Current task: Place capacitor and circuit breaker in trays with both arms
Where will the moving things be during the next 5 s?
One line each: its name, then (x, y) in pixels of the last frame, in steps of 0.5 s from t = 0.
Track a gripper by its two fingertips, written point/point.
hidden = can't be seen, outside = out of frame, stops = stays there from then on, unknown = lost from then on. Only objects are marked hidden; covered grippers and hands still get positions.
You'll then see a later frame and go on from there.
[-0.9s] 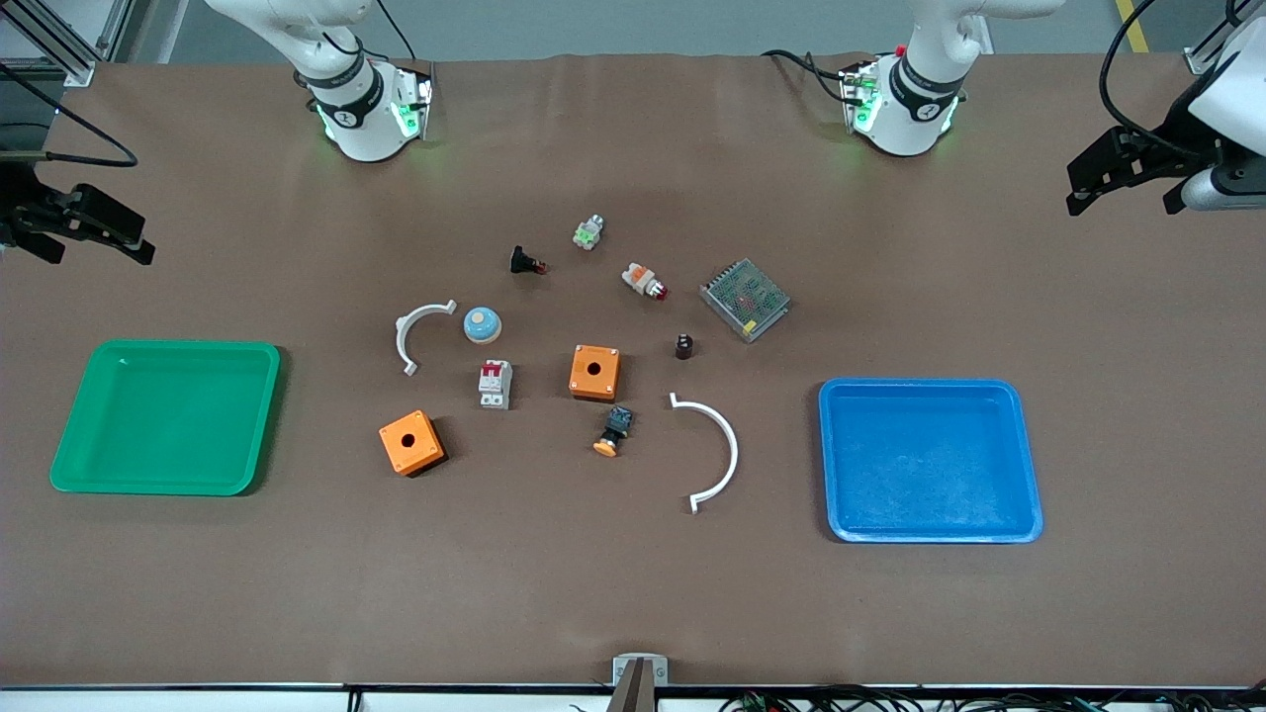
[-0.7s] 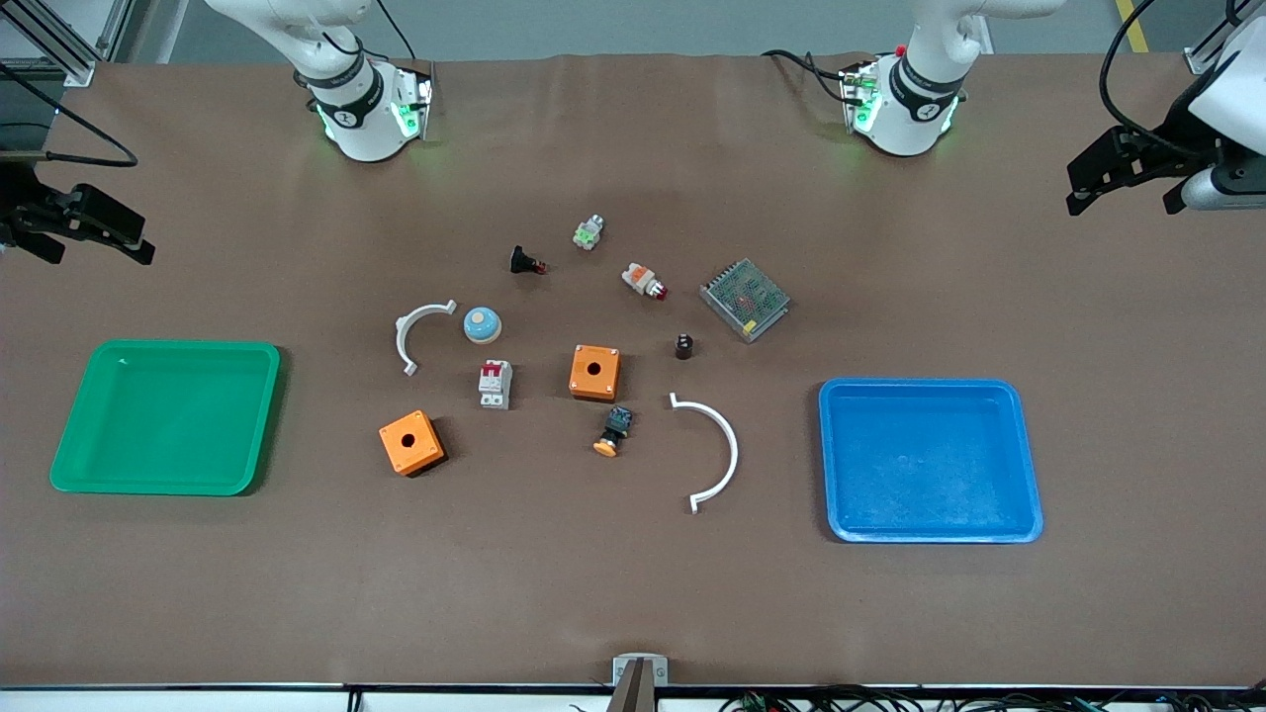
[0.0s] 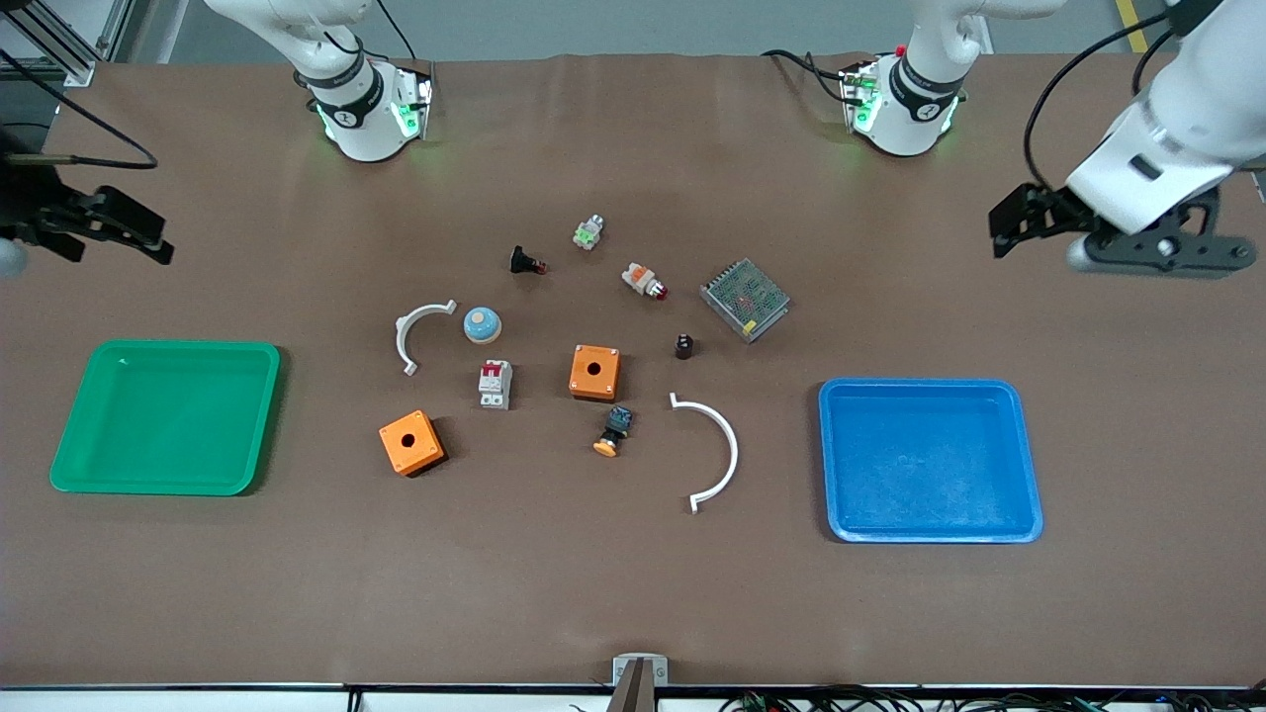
white and red circuit breaker: (494, 384) (494, 384) (494, 384) (494, 384) (494, 384) (494, 384) (494, 384) (494, 384) (494, 384) (462, 380) (331, 365)
robot's left gripper: (996, 255)/(1081, 259) (869, 322)/(941, 319) (753, 339)/(806, 325) (686, 336)/(725, 320) (663, 341)/(697, 326) (668, 351)/(695, 338) (671, 350)/(688, 342) (713, 365)/(731, 355) (823, 398)/(842, 388) (902, 410)/(922, 401) (923, 437)/(942, 429)
robot's right gripper: (89, 254)/(170, 256) (270, 263)/(344, 267) (391, 309)/(455, 314) (442, 365)/(498, 369) (466, 380)/(519, 382) (459, 385)/(511, 383) (462, 385)/(512, 382) (474, 387)/(507, 385) (481, 387)/(503, 386) (453, 381)/(476, 381) (310, 367)/(335, 369)

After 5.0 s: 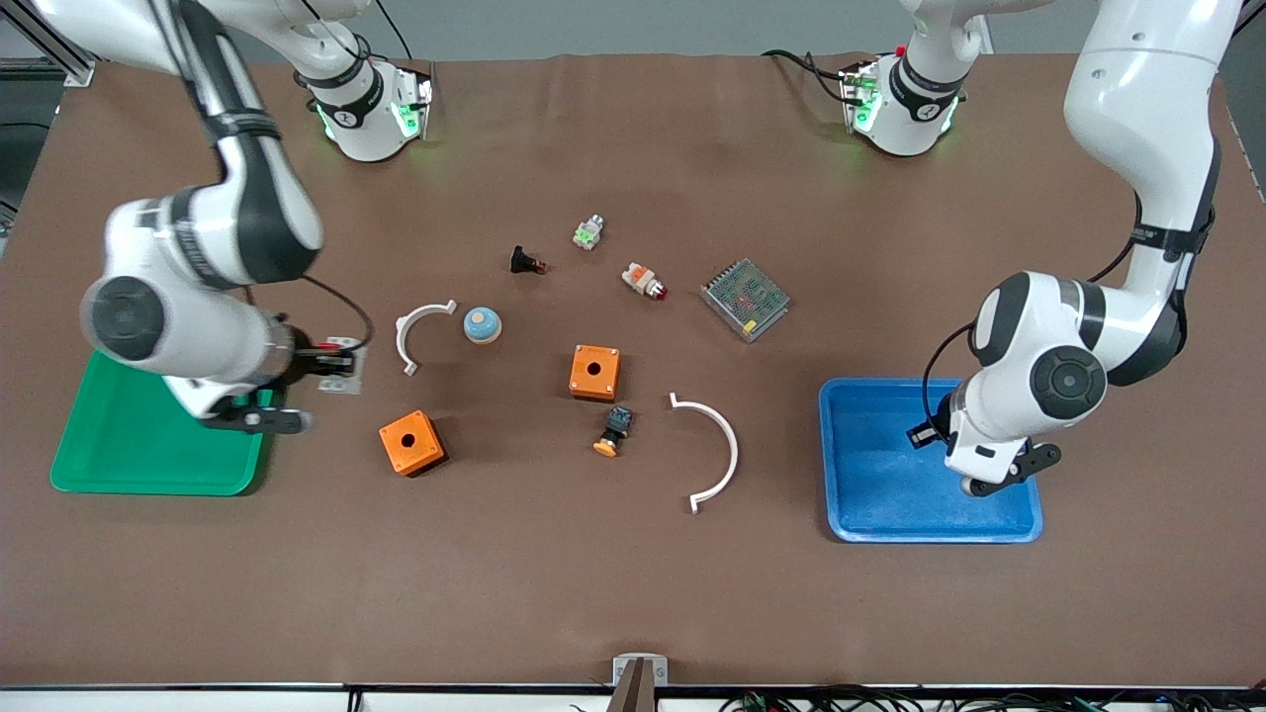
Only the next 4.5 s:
white and red circuit breaker: (340, 364) (221, 373) (166, 389) (165, 409) (160, 419) stops
robot's left gripper: (922, 435)/(941, 426) (936, 453)/(954, 447) (935, 461)/(971, 449) (965, 432)/(1030, 415) (1013, 369)/(1093, 352) (1040, 306)/(1128, 295) (1031, 259)/(1118, 252) (1041, 224)/(1126, 214) stops
robot's right gripper: (321, 367)/(346, 369) (183, 370)/(208, 372) (120, 395)/(144, 398) (138, 419)/(160, 421) (139, 422)/(162, 424) (146, 424)/(167, 425) (129, 422)/(167, 425) (57, 375)/(121, 379) (73, 302)/(146, 307) (140, 275)/(209, 280)

